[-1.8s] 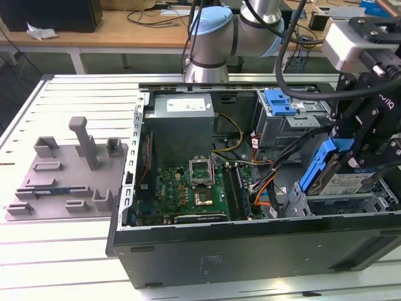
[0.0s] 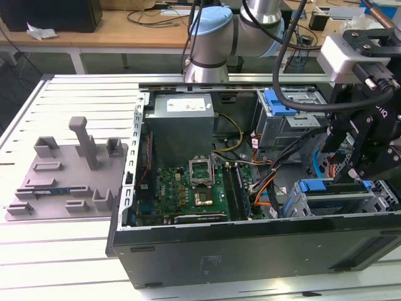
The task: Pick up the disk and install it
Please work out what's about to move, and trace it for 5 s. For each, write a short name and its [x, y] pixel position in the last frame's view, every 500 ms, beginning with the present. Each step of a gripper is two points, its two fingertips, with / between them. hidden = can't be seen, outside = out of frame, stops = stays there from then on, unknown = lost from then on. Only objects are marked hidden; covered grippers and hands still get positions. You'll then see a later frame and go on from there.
gripper: [328, 150]/[342, 177] [328, 152]/[343, 178] [326, 150]/[341, 174] [324, 153]/[341, 174] [321, 146]/[338, 165] [319, 141]/[336, 157] [327, 143]/[346, 158] [335, 145]/[356, 159] [342, 146]/[362, 161] [340, 146]/[358, 160] [339, 146]/[355, 160]

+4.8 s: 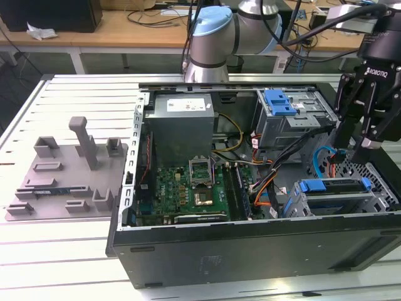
gripper: [339, 146]/[356, 160] [340, 145]/[355, 159] [347, 145]/[363, 158] [358, 145]/[374, 157] [364, 144]/[381, 155] [361, 138]/[378, 145] [355, 137]/[371, 144] [350, 138]/[365, 145] [347, 137]/[361, 144] [344, 138]/[358, 145] [344, 138]/[357, 145]

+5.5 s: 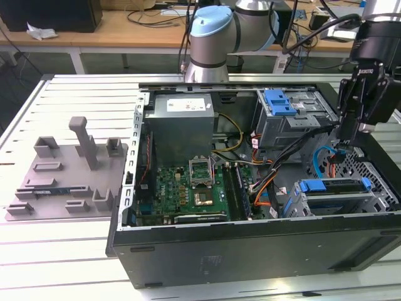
gripper: [343, 138]/[356, 145] [342, 140]/[355, 147] [345, 144]/[358, 152] [346, 146]/[355, 152] [346, 147]/[355, 152] [349, 149]/[351, 151] [349, 149]/[351, 151] [349, 149]/[351, 150] [349, 149]/[351, 150] [346, 149]/[347, 150] [346, 150]/[347, 151]

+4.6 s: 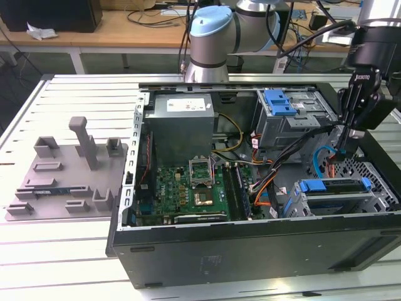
gripper: [345, 149]/[347, 150] [346, 150]/[348, 151] [346, 151]/[348, 153] [346, 153]/[347, 154] [345, 154]/[346, 156] [345, 156]/[346, 158] [344, 158]/[345, 160] stops

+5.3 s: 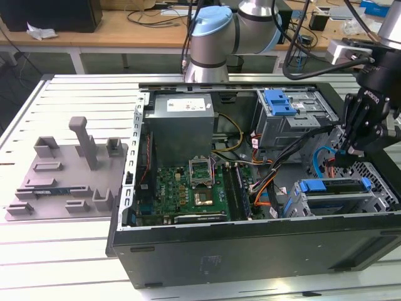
black SATA power connector: [335, 162] [337, 161] [338, 160] [340, 159] [341, 160] [343, 162] [345, 164] stops
gripper: [343, 159]/[344, 161] [343, 158]/[345, 161] [346, 156]/[347, 159] [349, 154]/[351, 157] [350, 155]/[352, 158] [350, 157]/[352, 160] [352, 161]/[354, 164] [353, 163]/[355, 166] [351, 163]/[353, 166] [349, 164]/[351, 167] [351, 167]/[352, 170]

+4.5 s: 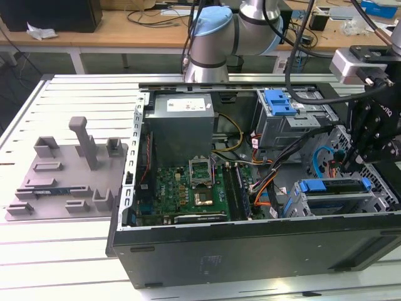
black SATA power connector: [342, 166] [343, 167] [344, 168] [345, 169] [345, 170] [346, 171] stops
gripper: [349, 164]/[351, 167] [351, 167]/[352, 170] [351, 167]/[352, 170] [351, 167]/[353, 170] [352, 168]/[353, 171] [353, 168]/[354, 172] [354, 169]/[356, 172] stops

